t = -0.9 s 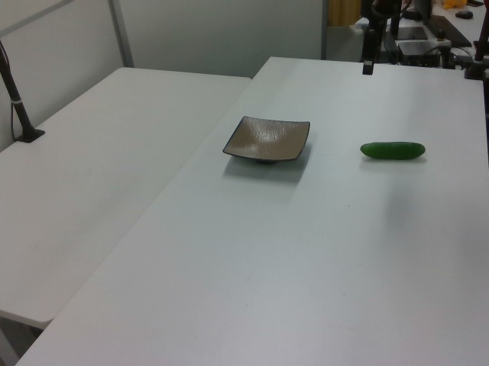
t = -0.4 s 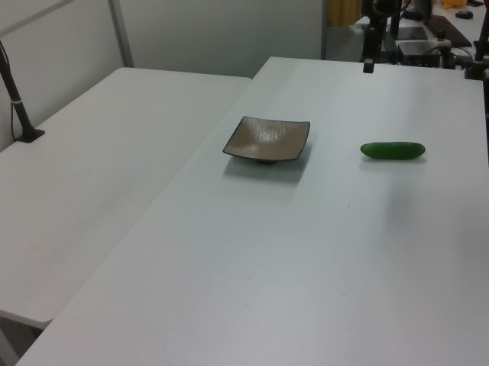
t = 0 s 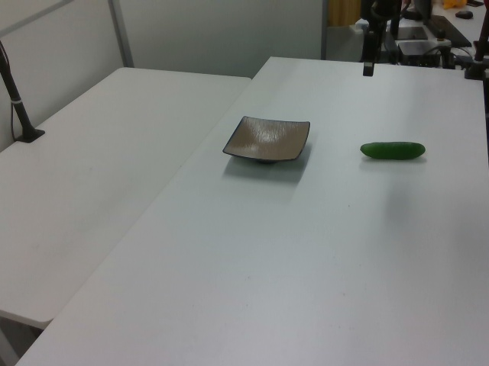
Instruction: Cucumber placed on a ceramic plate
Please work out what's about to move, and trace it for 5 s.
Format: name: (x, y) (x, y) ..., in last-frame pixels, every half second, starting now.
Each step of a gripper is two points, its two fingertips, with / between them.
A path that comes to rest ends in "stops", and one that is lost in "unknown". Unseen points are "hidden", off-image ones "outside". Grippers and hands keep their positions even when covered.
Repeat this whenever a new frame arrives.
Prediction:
green cucumber: (393, 150) (393, 150) (393, 150) (393, 150) (393, 150) (393, 150) (393, 150) (393, 150) (393, 152) (395, 146) (388, 112)
gripper: (375, 61)/(368, 76) (379, 78)/(373, 94) (393, 98)/(387, 115) (407, 110)/(403, 128) (400, 118)/(399, 135) (395, 127)/(395, 146) (393, 138)/(392, 157) (393, 143)/(393, 163) (394, 151)/(394, 160) (397, 147)/(397, 155) (392, 113)/(390, 121)

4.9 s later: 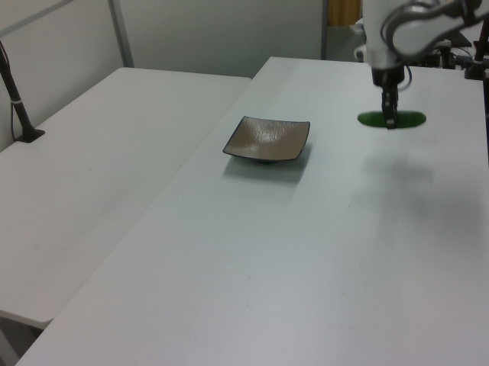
green cucumber: (392, 119) (370, 78) (345, 76) (310, 88) (281, 112) (268, 125) (264, 134) (261, 140) stops
gripper: (394, 120)/(392, 128) (371, 81)/(368, 86) (345, 81)/(342, 87) (307, 90)/(303, 96) (281, 114)/(277, 120) (267, 126)/(263, 132) (266, 127)/(259, 138) (266, 113)/(257, 128) (294, 83)/(286, 97) (358, 52)/(347, 62) (394, 40)/(384, 50)

